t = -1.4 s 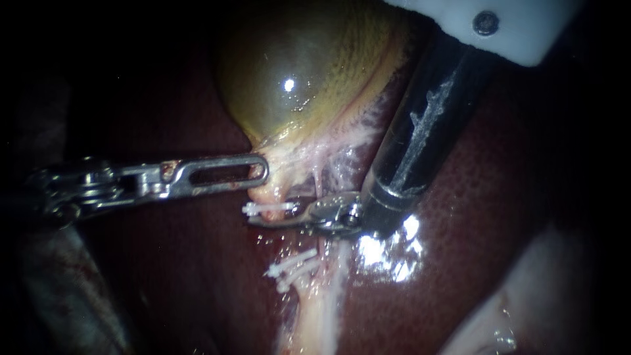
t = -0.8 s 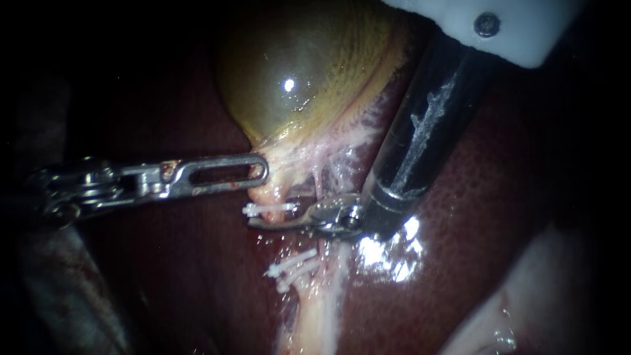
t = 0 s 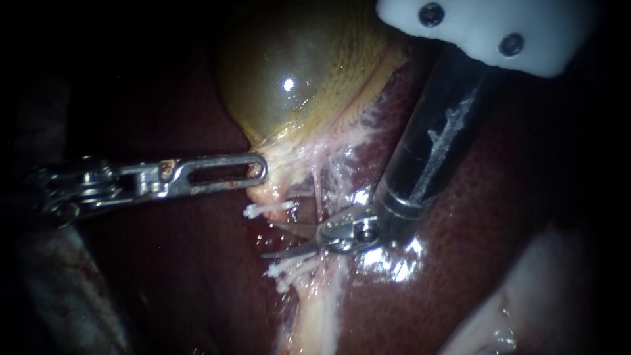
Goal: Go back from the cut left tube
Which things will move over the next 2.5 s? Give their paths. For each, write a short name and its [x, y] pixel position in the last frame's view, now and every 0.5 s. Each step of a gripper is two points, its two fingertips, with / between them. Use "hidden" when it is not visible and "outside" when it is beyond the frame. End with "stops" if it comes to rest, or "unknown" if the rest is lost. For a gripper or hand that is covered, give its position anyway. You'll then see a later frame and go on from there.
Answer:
white surgical clip: [269, 208] [268, 208] [268, 208] [273, 209] [287, 213] [302, 216]
left gripper: [266, 165]/[266, 172] [266, 165]/[266, 172] [265, 165]/[265, 172] [271, 166]/[271, 173] [284, 169]/[284, 176] [297, 172]/[297, 179]
right gripper: [269, 223]/[261, 256] [308, 208]/[300, 246] [347, 193]/[339, 235] [370, 184]/[362, 229] stops

